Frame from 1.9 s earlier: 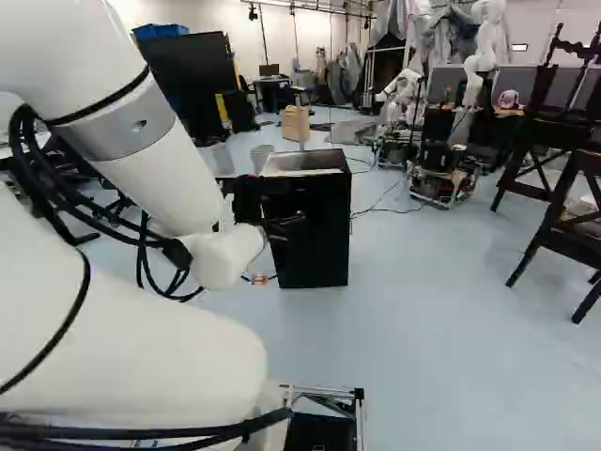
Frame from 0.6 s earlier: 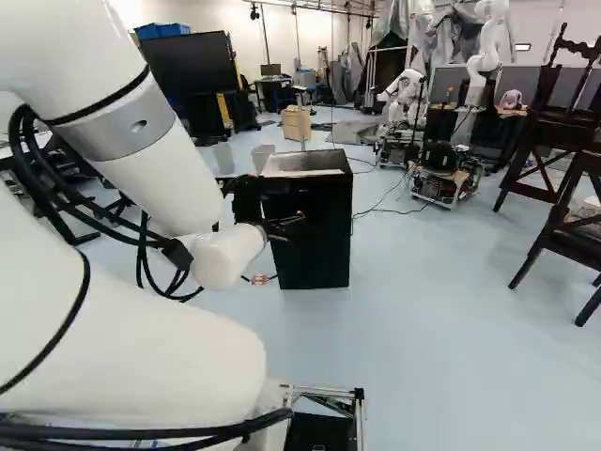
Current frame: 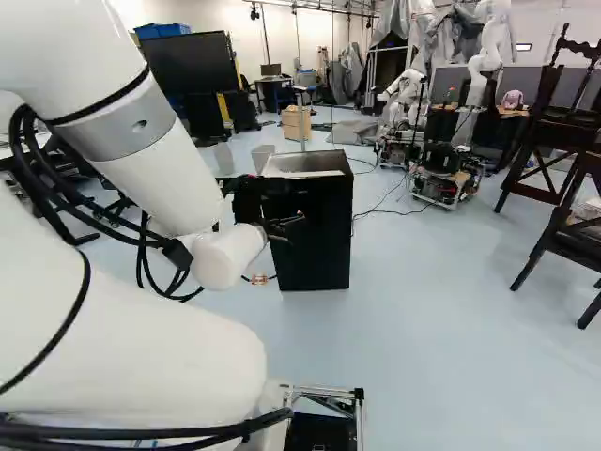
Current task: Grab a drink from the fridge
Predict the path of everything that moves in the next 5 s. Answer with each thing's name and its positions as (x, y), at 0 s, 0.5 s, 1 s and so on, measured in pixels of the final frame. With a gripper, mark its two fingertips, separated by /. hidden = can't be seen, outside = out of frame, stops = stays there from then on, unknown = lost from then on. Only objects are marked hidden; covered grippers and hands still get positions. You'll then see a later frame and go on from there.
black mini fridge door: (310, 235) (310, 237) (309, 240) (313, 244) (321, 248) (327, 251) (334, 254) (340, 257) stops
black gripper with orange fingertips: (252, 212)/(301, 213) (252, 212)/(301, 213) (252, 212)/(301, 213) (252, 212)/(301, 213) (252, 212)/(301, 213) (252, 212)/(301, 213) (252, 212)/(301, 213) (252, 212)/(301, 213) (248, 212)/(298, 213) (244, 212)/(293, 213) (241, 213)/(288, 216)

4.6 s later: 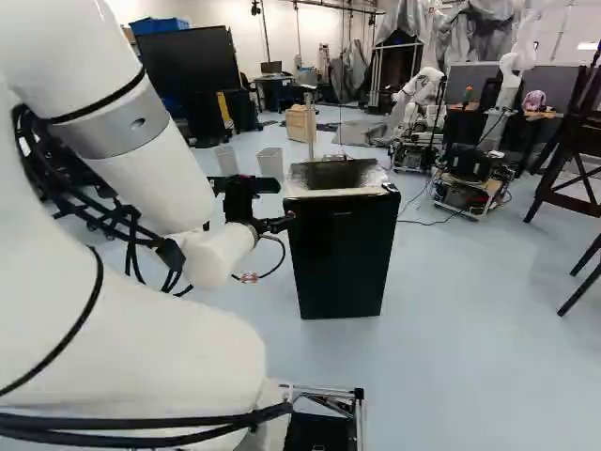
black gripper with orange fingertips: (243, 211)/(292, 213) (240, 214)/(287, 217) (236, 216)/(283, 220) (235, 216)/(279, 222) (240, 213)/(278, 220) (246, 204)/(279, 213) (253, 203)/(284, 214) (259, 202)/(288, 215) (264, 200)/(291, 215) (267, 199)/(291, 215) (271, 199)/(292, 217)

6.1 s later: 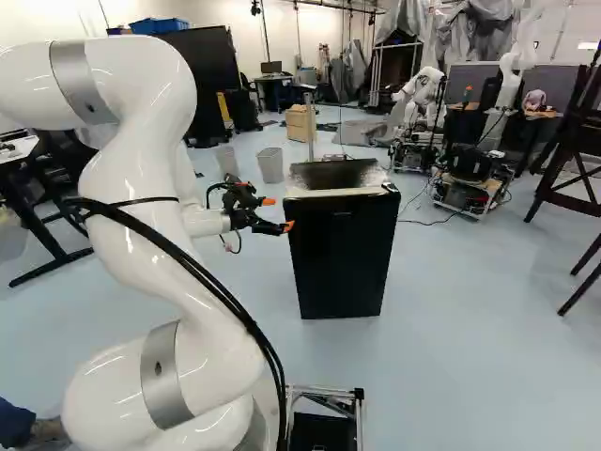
black gripper with orange fingertips: (276, 201)/(294, 223) (277, 200)/(294, 222) (278, 201)/(296, 224) (278, 203)/(296, 222) (278, 204)/(296, 221) (279, 204)/(297, 221) (281, 204)/(298, 221) (283, 204)/(300, 221) (284, 204)/(302, 222) stops

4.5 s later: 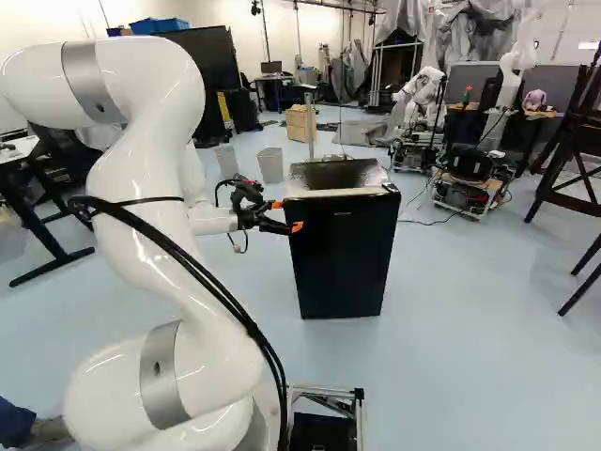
black mini fridge door: (341, 258) (342, 264) (343, 269) (345, 273) (347, 276) (349, 278) (349, 279) (350, 279) (352, 282) (356, 287) (363, 291)
black gripper with orange fingertips: (285, 205)/(303, 224) (287, 208)/(304, 227) (288, 212)/(304, 231) (290, 215)/(305, 235) (293, 219)/(308, 239) (300, 222)/(312, 244) (305, 225)/(316, 249) (312, 229)/(321, 255) (320, 233)/(327, 262) (329, 238)/(332, 269) (341, 245)/(338, 278)

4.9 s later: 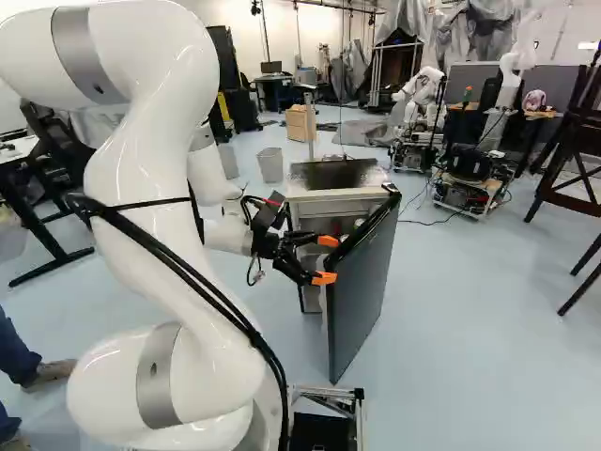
black mini fridge door: (362, 290) (368, 293) (374, 295) (380, 296) (389, 297) (399, 299) (409, 300) (416, 300) stops
black gripper with orange fingertips: (338, 243)/(337, 276) (351, 250)/(343, 286) (364, 251)/(352, 289) (379, 252)/(363, 291) (395, 255)/(376, 293) (412, 257)/(389, 295) (428, 260)/(401, 297) (441, 261)/(411, 299) (440, 260)/(417, 299) (433, 250)/(427, 292) (422, 241)/(433, 280)

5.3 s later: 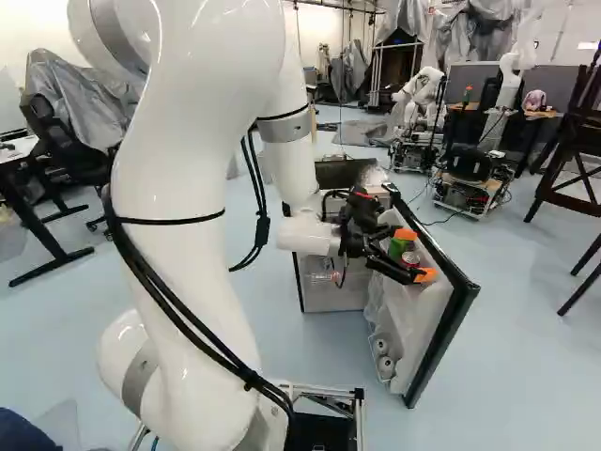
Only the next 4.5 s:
black gripper with orange fingertips: (416, 235)/(437, 272) (401, 222)/(429, 251) (383, 214)/(416, 234) (361, 212)/(397, 225) (338, 215)/(376, 222) (318, 222)/(358, 225) (310, 229)/(350, 231) (310, 237)/(349, 239) (311, 244)/(350, 246) (313, 248)/(350, 251)

